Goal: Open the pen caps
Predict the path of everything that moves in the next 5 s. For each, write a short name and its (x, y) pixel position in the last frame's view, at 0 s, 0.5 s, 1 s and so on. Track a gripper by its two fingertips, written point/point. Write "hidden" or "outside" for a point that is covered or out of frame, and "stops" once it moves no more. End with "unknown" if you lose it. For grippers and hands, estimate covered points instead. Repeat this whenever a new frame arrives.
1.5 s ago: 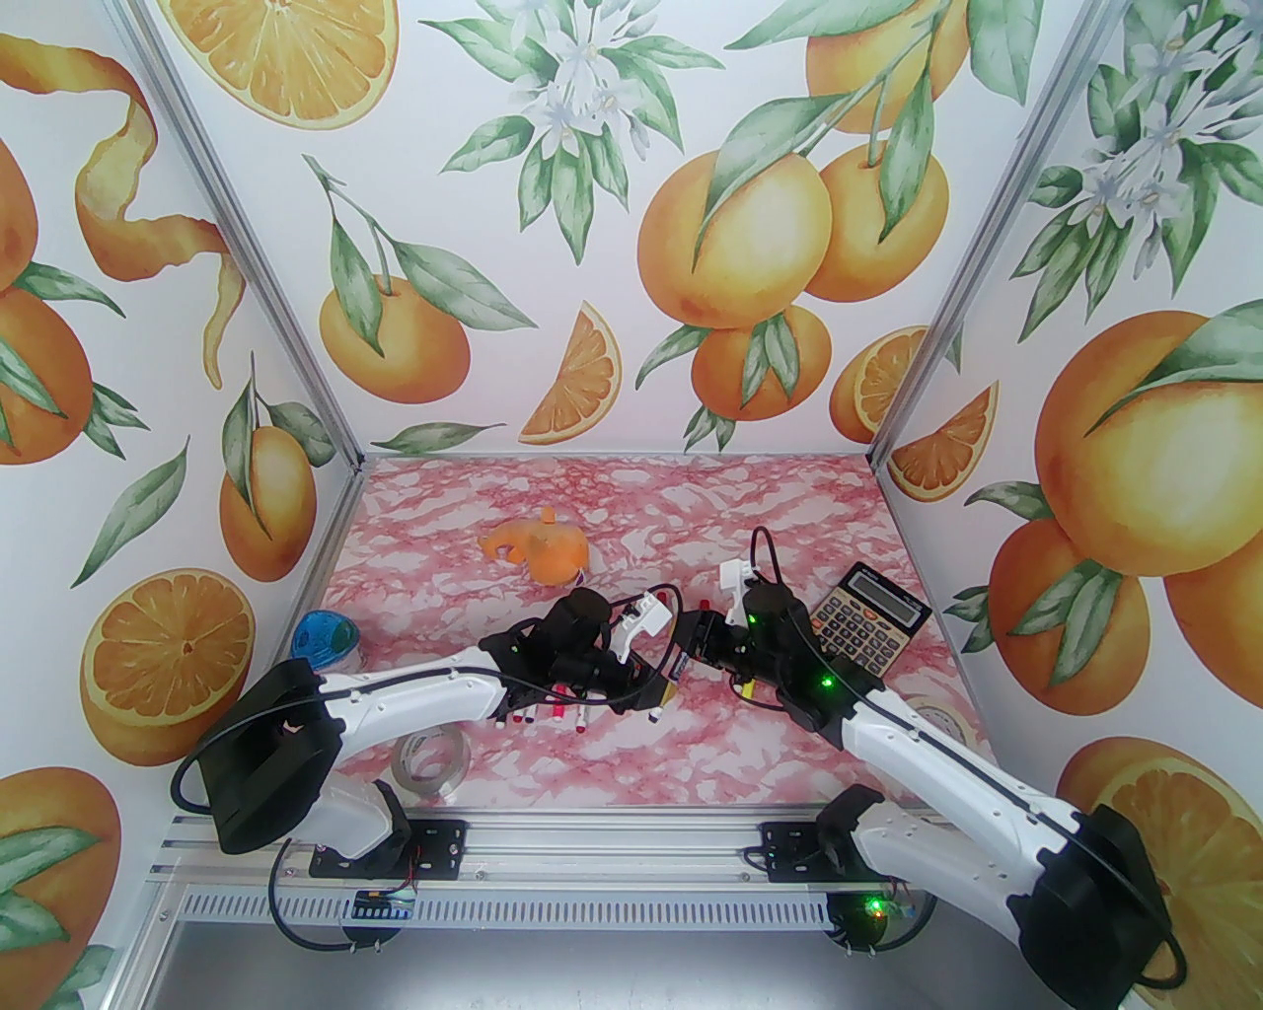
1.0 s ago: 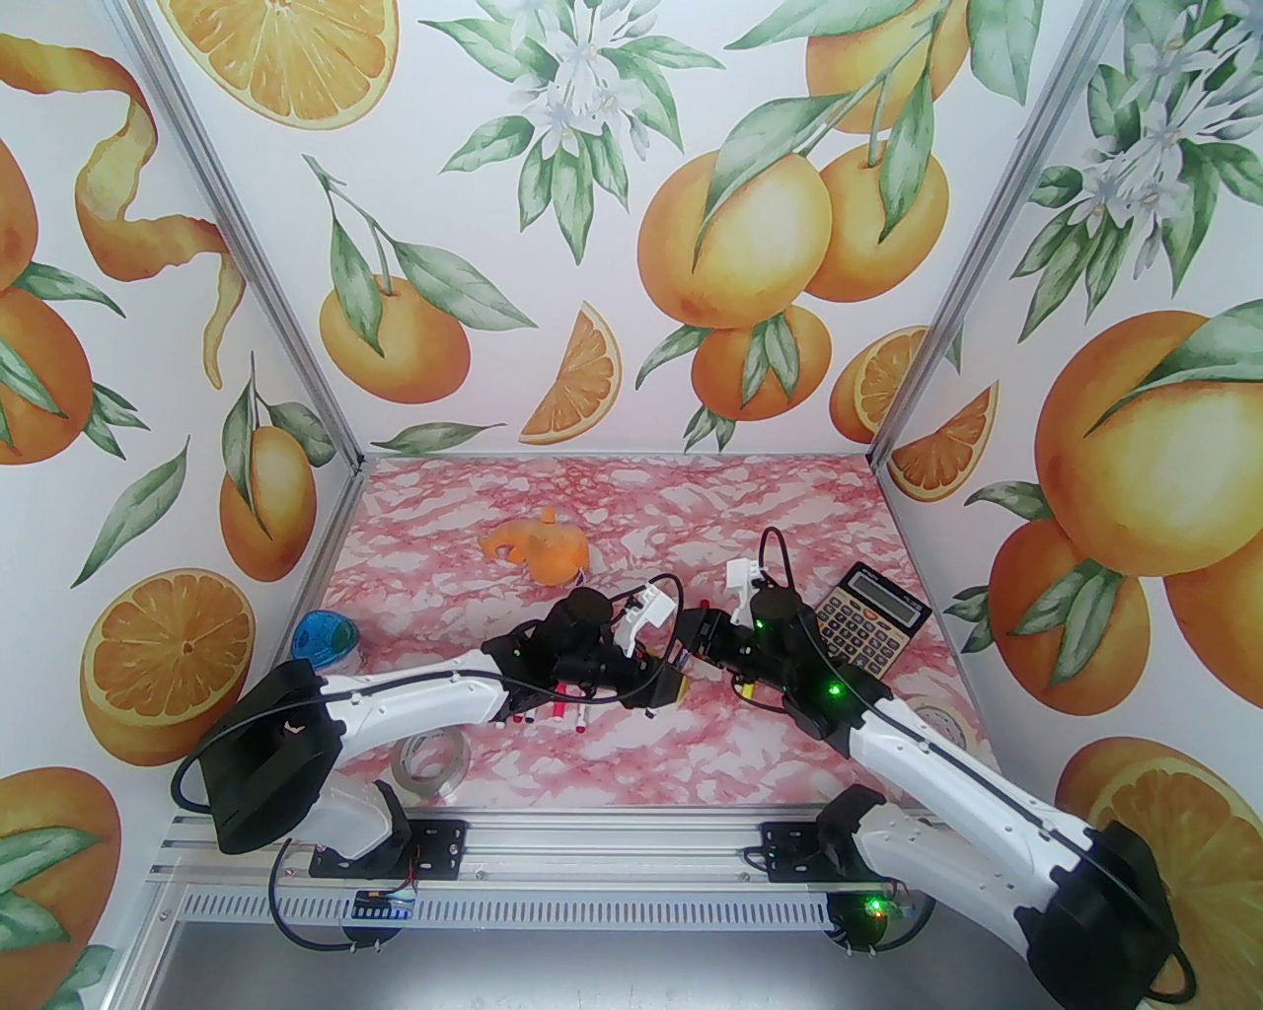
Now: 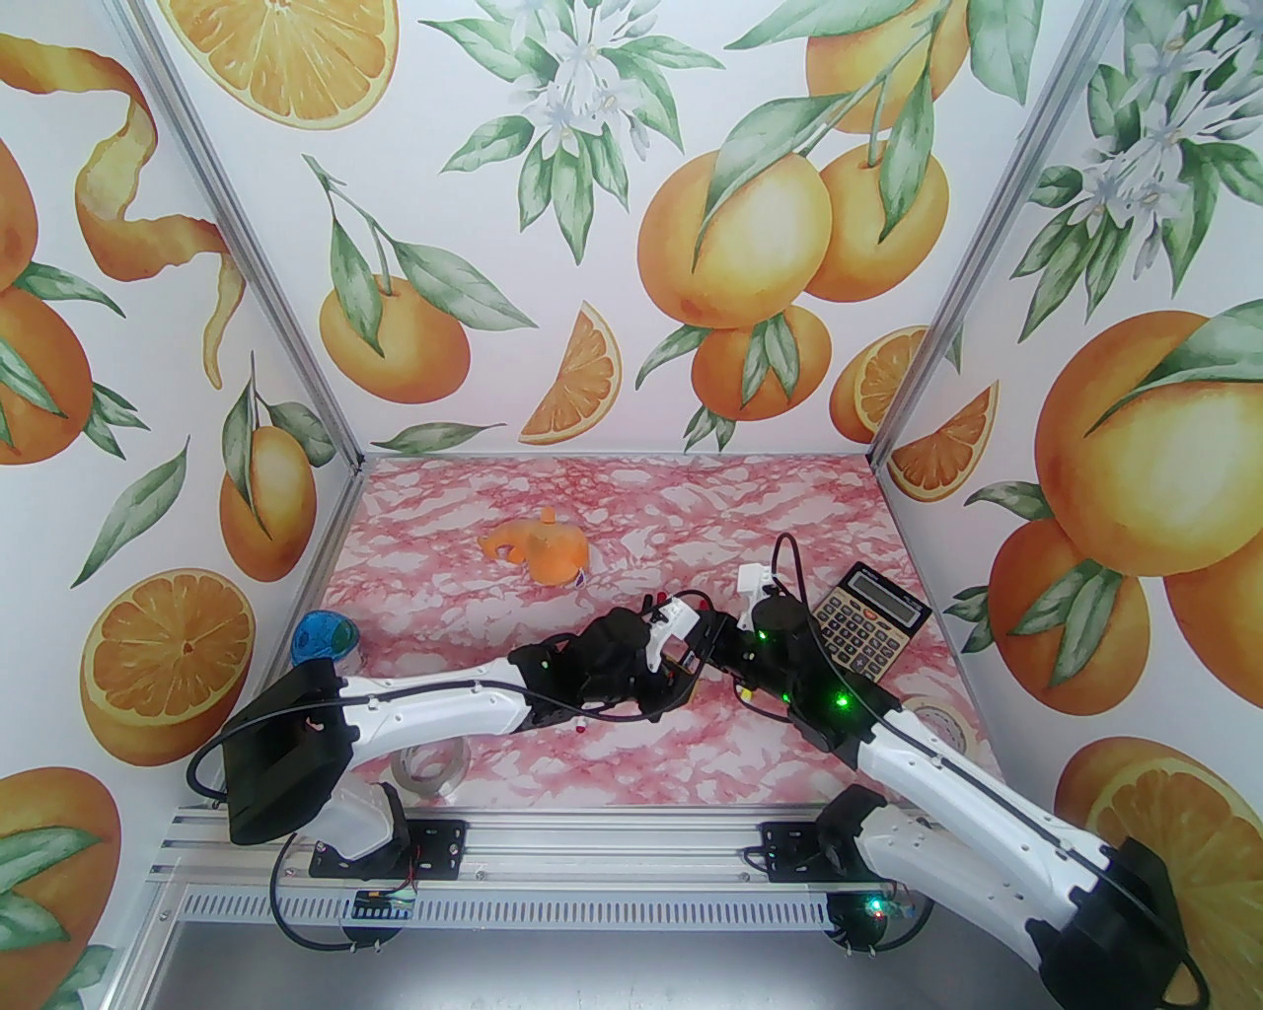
white marker pen with black end: (675, 683) (678, 688) (681, 694) (678, 693) (656, 671) stops
black pen cap: (695, 645) hidden hidden hidden hidden hidden hidden (714, 612) (714, 613) hidden hidden
left gripper: (689, 690)/(683, 683) (688, 700)/(682, 692) (687, 710)/(681, 702) (683, 713)/(677, 705) (667, 689)/(661, 681) stops
right gripper: (687, 633)/(691, 643) (701, 618)/(705, 627) (715, 602)/(719, 611) (725, 595)/(729, 602) (717, 616)/(723, 619) (709, 610)/(717, 612) (710, 608)/(719, 610) (709, 606)/(720, 608) (707, 600)/(720, 602) (708, 602)/(721, 606) (708, 609)/(720, 615)

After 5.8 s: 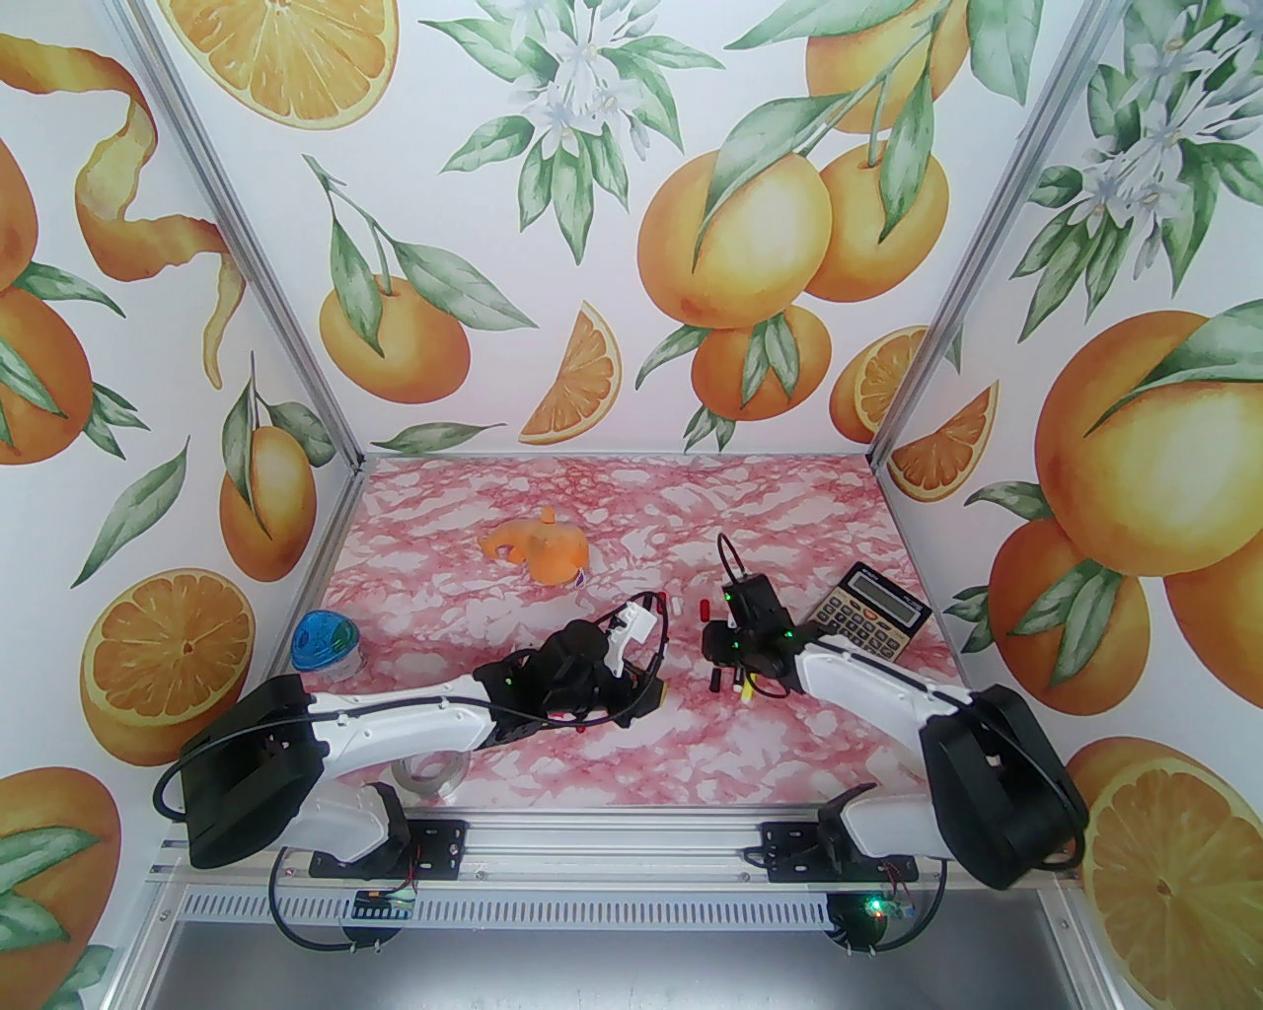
white marker pen with black end: (653, 671) (653, 671) (653, 671) (653, 671) (653, 671) (651, 673) (645, 675) (632, 681) (614, 691) stops
black pen cap: (714, 679) (714, 679) hidden hidden hidden hidden hidden hidden (716, 610) stops
left gripper: (661, 690)/(655, 683) (661, 690)/(655, 683) (661, 690)/(655, 683) (663, 690)/(657, 683) (661, 691)/(655, 683) (659, 692)/(653, 684) (652, 695)/(646, 687) (638, 700)/(631, 693) (618, 706)/(610, 702) stops
right gripper: (705, 645)/(718, 651) (706, 679)/(722, 683) (705, 683)/(720, 686) (708, 683)/(718, 684) (710, 636)/(720, 638) (707, 614)/(716, 616) (704, 609)/(718, 612) (693, 615)/(706, 622) (675, 641)/(683, 655) (683, 675)/(691, 691) (683, 679)/(691, 692)

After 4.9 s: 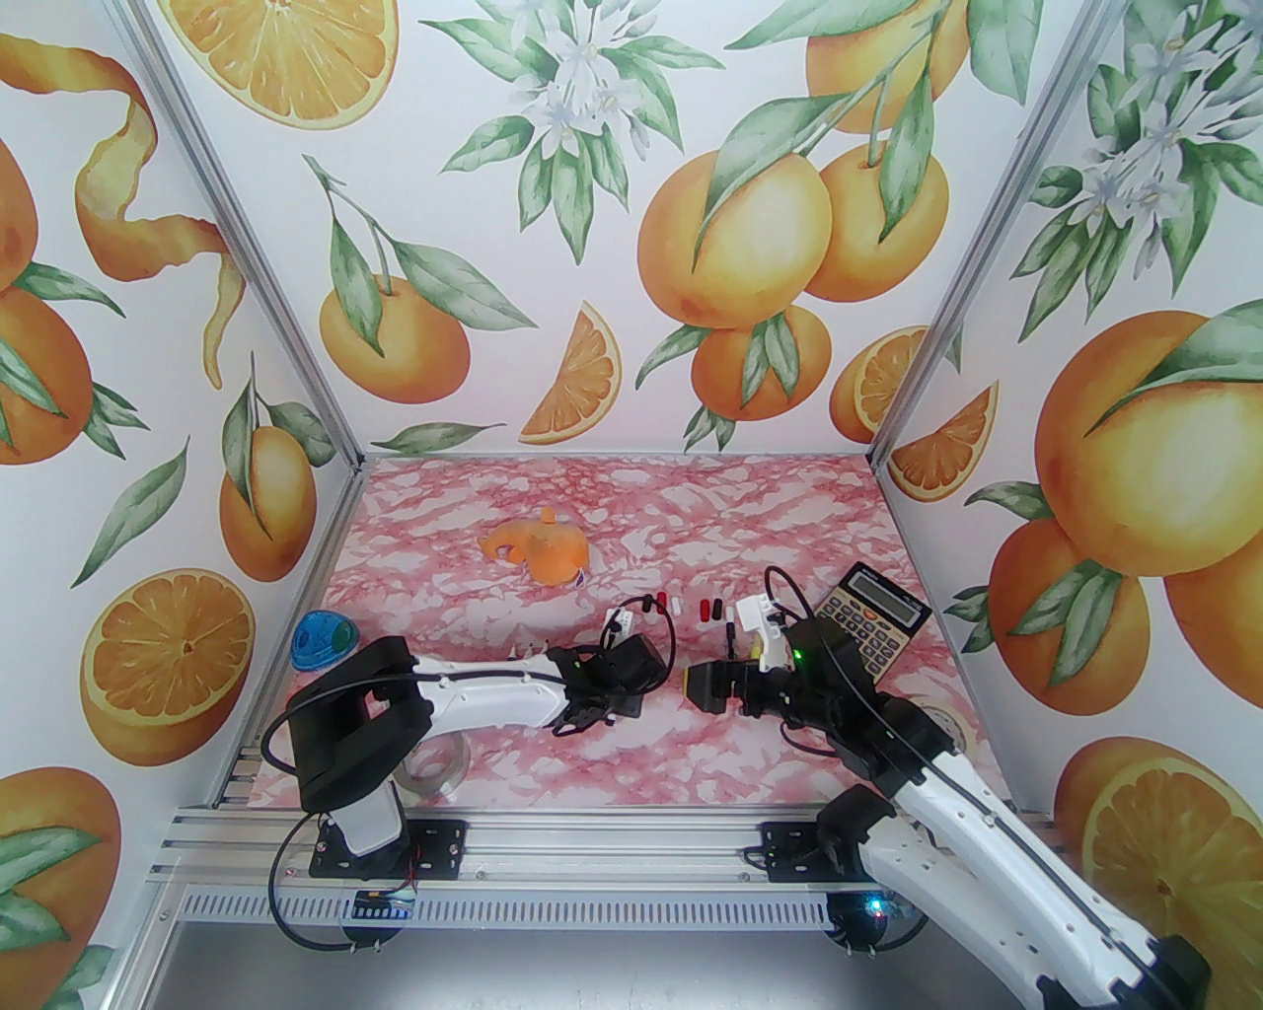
black pen with white ends: (732, 653) (732, 653) (732, 653) (732, 653) (732, 653) (732, 653) (733, 651) (733, 645) (727, 640) (691, 631) (675, 630)
white pen cap: (730, 615) (730, 615) (730, 615) (730, 615) hidden hidden hidden hidden (729, 595) (695, 583) (678, 580)
left gripper: (620, 702)/(610, 700) (626, 702)/(604, 698) (641, 685)/(620, 676) (664, 687)/(649, 668) (671, 696)/(658, 673) (664, 698)/(653, 674) (664, 692)/(655, 670) (667, 687)/(659, 668) (673, 679)/(667, 665) (681, 659)/(675, 667) (681, 649)/(675, 658)
right gripper: (683, 679)/(691, 692) (683, 679)/(691, 692) (700, 673)/(710, 689) (722, 660)/(735, 672) (720, 640)/(738, 647) (719, 631)/(739, 636) (721, 629)/(738, 633) (724, 625)/(737, 629) (720, 621)/(727, 627) (687, 613)/(691, 623) (672, 610)/(676, 620)

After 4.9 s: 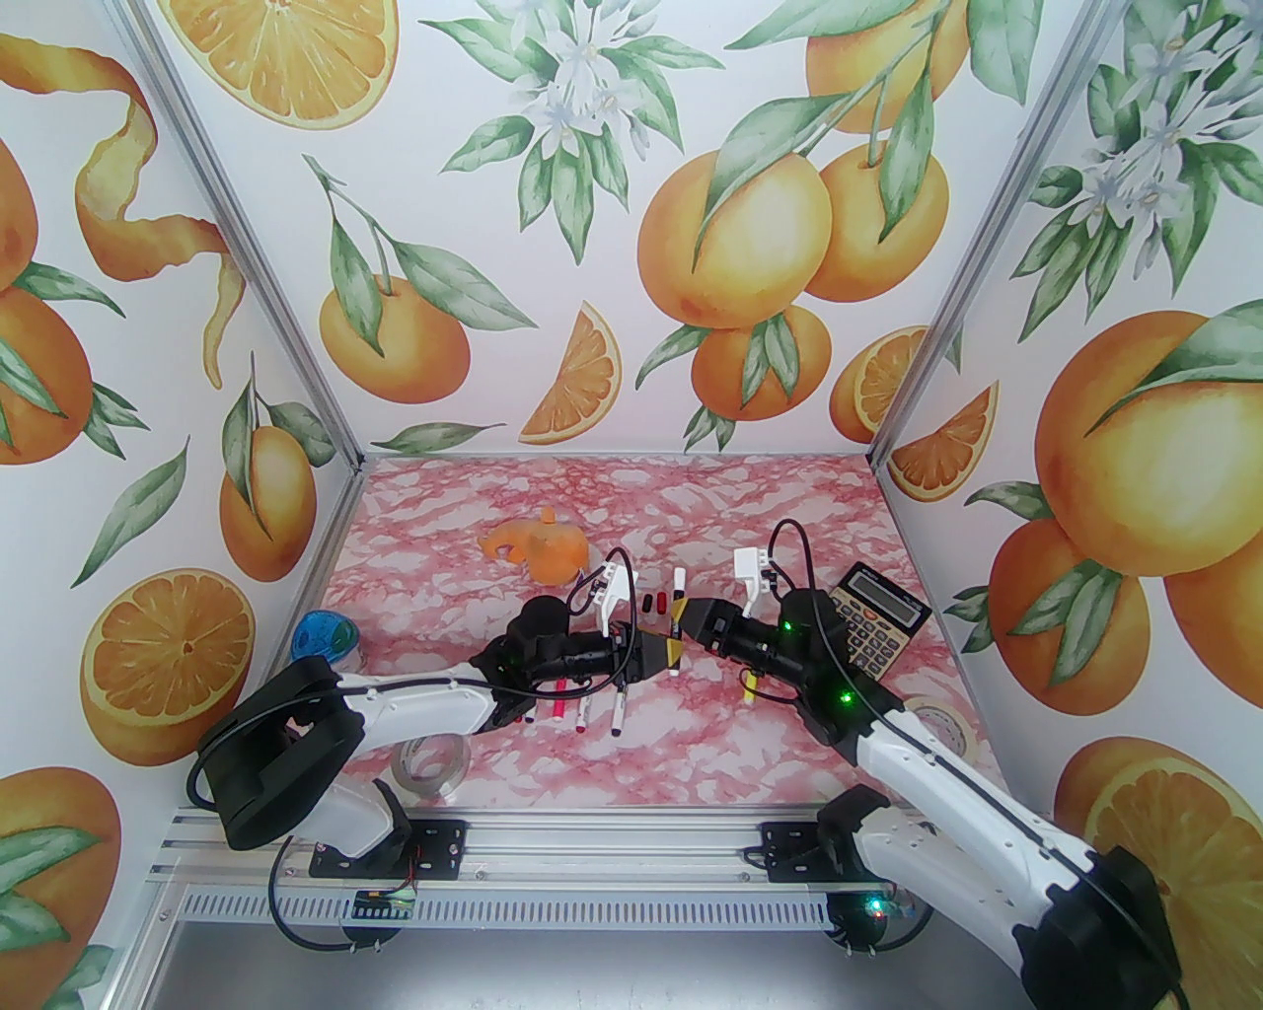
black pen with white ends: (675, 629) (673, 631) (674, 634) (674, 641) (676, 649) (683, 652) (688, 653) stops
left gripper: (681, 649)/(675, 659) (681, 649)/(675, 657) (682, 655)/(676, 660) (679, 668)/(674, 667) (680, 681)/(675, 674) (687, 684)/(681, 677) (690, 686)/(684, 678) (692, 685)/(686, 677) (699, 678)/(693, 672) stops

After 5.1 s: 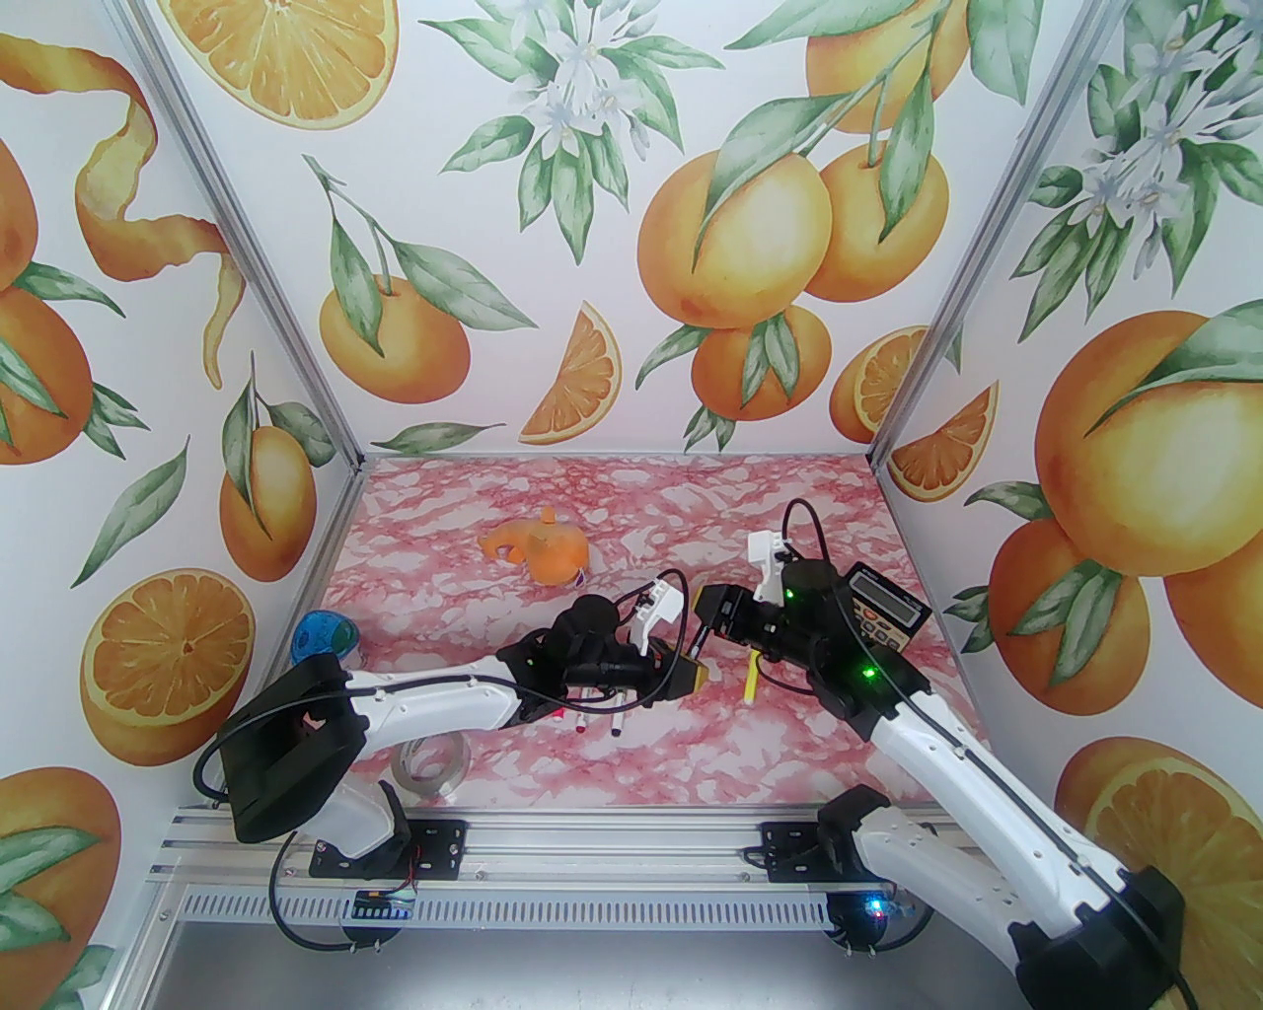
black pen with white ends: (695, 647) (699, 641) (697, 655) (688, 677) (665, 651) (639, 633) stops
left gripper: (707, 677)/(701, 669) (710, 668)/(705, 660) (706, 679)/(700, 671) (693, 704)/(687, 696) (674, 680)/(668, 672) (653, 661)/(647, 653) stops
right gripper: (693, 600)/(699, 610) (702, 589)/(708, 599) (722, 571)/(728, 580) (750, 553)/(755, 560) (737, 590)/(744, 593) (726, 606)/(734, 608) stops

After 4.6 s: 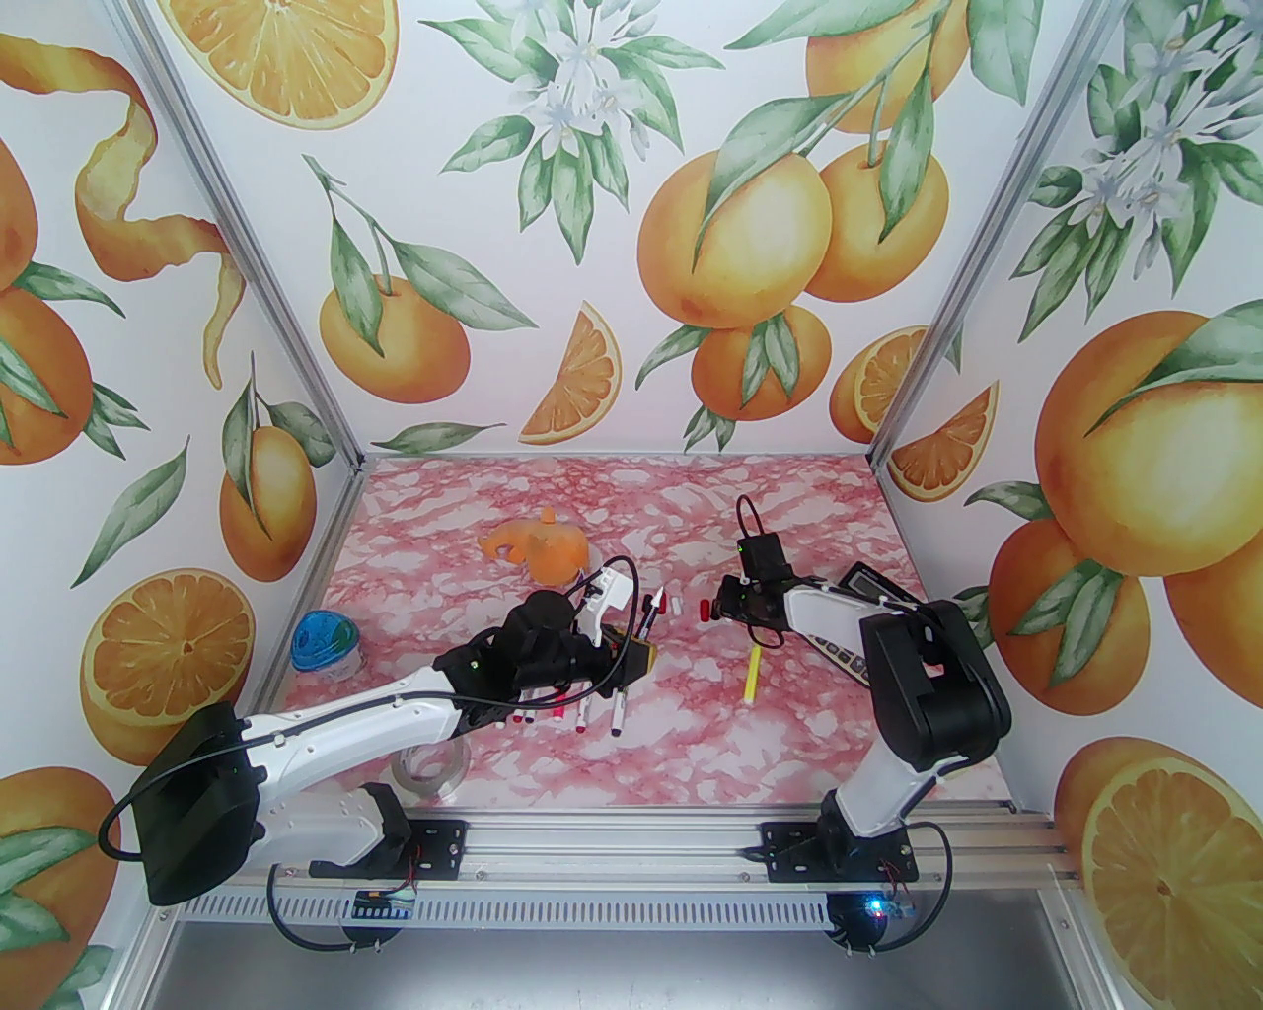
black pen with white ends: (641, 631) (645, 639) (650, 646) (651, 646) (656, 648) (657, 649) (657, 651) (657, 654) (657, 656) (656, 673) (654, 694)
left gripper: (657, 657)/(651, 649) (657, 666)/(651, 658) (657, 675)/(651, 667) (659, 677)/(653, 669) (664, 678)/(658, 670) (667, 681)/(661, 673) (667, 683)/(661, 675) (668, 685)/(659, 675) (672, 688)/(651, 667) (668, 688)/(637, 655) (662, 687)/(622, 642)
right gripper: (720, 606)/(736, 608) (718, 601)/(732, 605) (715, 596)/(728, 603) (691, 611)/(700, 624) (669, 625)/(677, 641) (659, 630)/(666, 645) (656, 634)/(662, 647) (654, 635)/(659, 645) (657, 635)/(661, 645) (654, 646)/(660, 654) (651, 659)/(660, 664)

